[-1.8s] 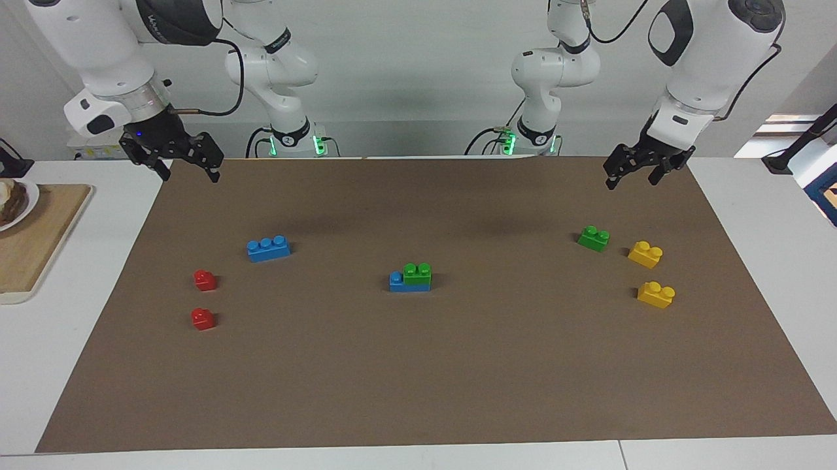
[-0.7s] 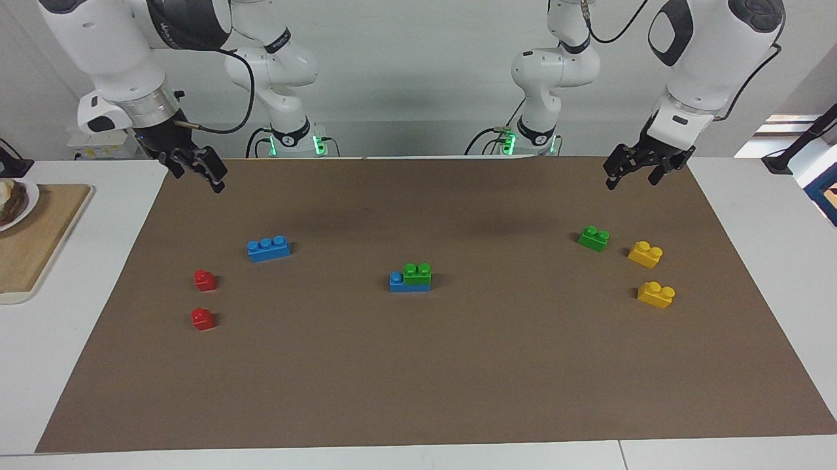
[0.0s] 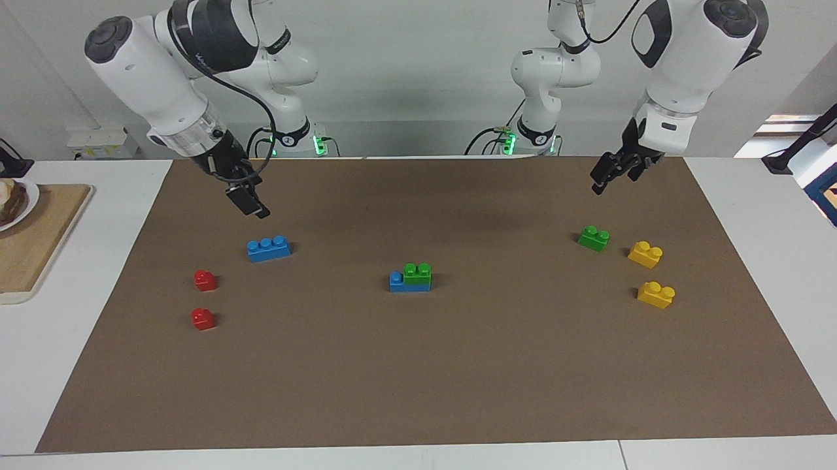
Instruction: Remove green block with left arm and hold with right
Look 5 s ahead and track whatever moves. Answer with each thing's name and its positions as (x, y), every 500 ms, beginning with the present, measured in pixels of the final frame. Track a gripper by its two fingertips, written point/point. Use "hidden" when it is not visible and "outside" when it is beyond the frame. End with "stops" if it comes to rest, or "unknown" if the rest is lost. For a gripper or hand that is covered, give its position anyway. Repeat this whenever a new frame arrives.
robot's left gripper: (600, 191)/(633, 178) (543, 200)/(561, 177) (508, 210)/(512, 183) (475, 241)/(475, 211) (457, 263)/(454, 231) (444, 282)/(437, 250) (438, 286)/(429, 255) (434, 288)/(424, 257) (431, 288)/(422, 258) (429, 288)/(419, 258) (427, 285)/(421, 265)
robot's right gripper: (257, 184)/(264, 214) (316, 219)/(316, 252) (352, 235)/(351, 268) (362, 237)/(362, 270) (381, 242)/(380, 275) (391, 251)/(390, 282) (393, 262)/(391, 293) (396, 263)/(395, 294) (401, 269)/(401, 292) (402, 276)/(402, 287) (402, 276)/(402, 287)

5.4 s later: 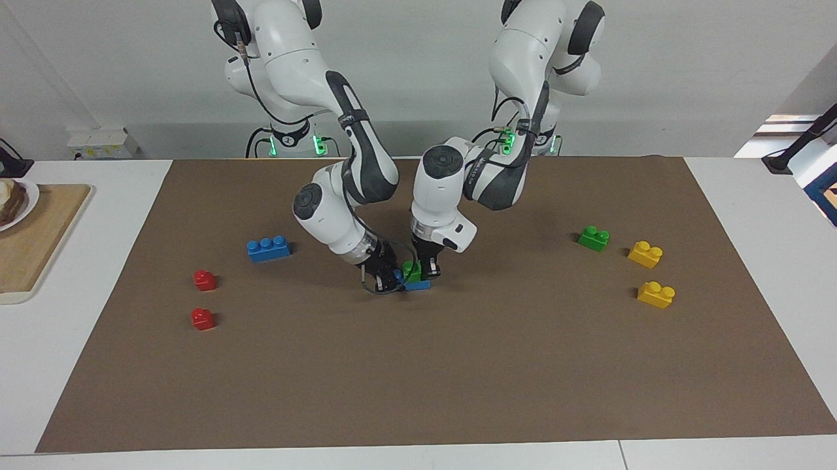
green block: (416, 270) (454, 256) (505, 246) (574, 257) (591, 261) (589, 269) (590, 274) stops
long blue block: (409, 281) (407, 281) (385, 284) (301, 293) (252, 290) (258, 293) (264, 296) stops
robot's left gripper: (425, 281)/(422, 269) (455, 259)/(450, 248) (522, 259)/(519, 247) (585, 270)/(585, 258) (598, 273)/(600, 263) (597, 282)/(599, 272) (598, 288)/(600, 277) (601, 296)/(609, 271) (614, 284)/(633, 262) (622, 258)/(657, 247) (626, 212)/(666, 206)
robot's right gripper: (402, 278)/(402, 289) (402, 280)/(402, 291) (382, 282)/(382, 295) (290, 294)/(290, 306) (242, 290)/(242, 302) (254, 294)/(254, 306) (259, 296)/(258, 308) (252, 282)/(251, 311) (214, 249)/(221, 279) (187, 214)/(223, 224) (174, 196)/(219, 196)

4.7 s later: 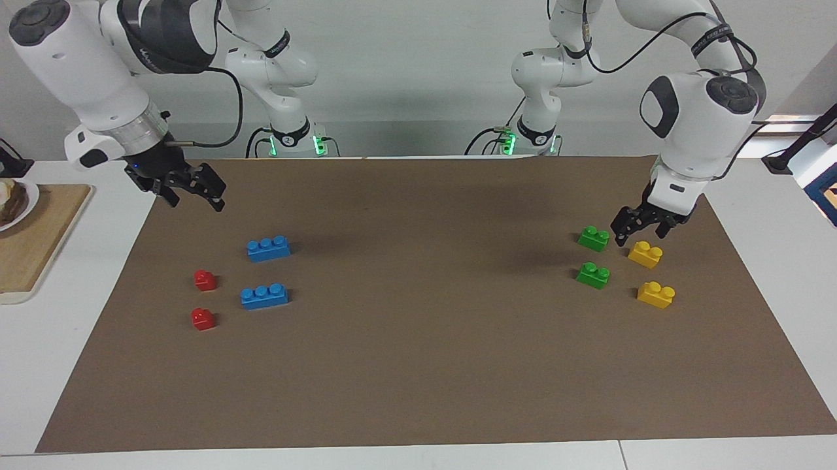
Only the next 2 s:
robot's left gripper: (623, 242)/(660, 235) (626, 203)/(667, 197) (623, 195)/(664, 190) stops
robot's right gripper: (177, 203)/(219, 207) (171, 194)/(219, 191) (171, 183)/(220, 179) stops

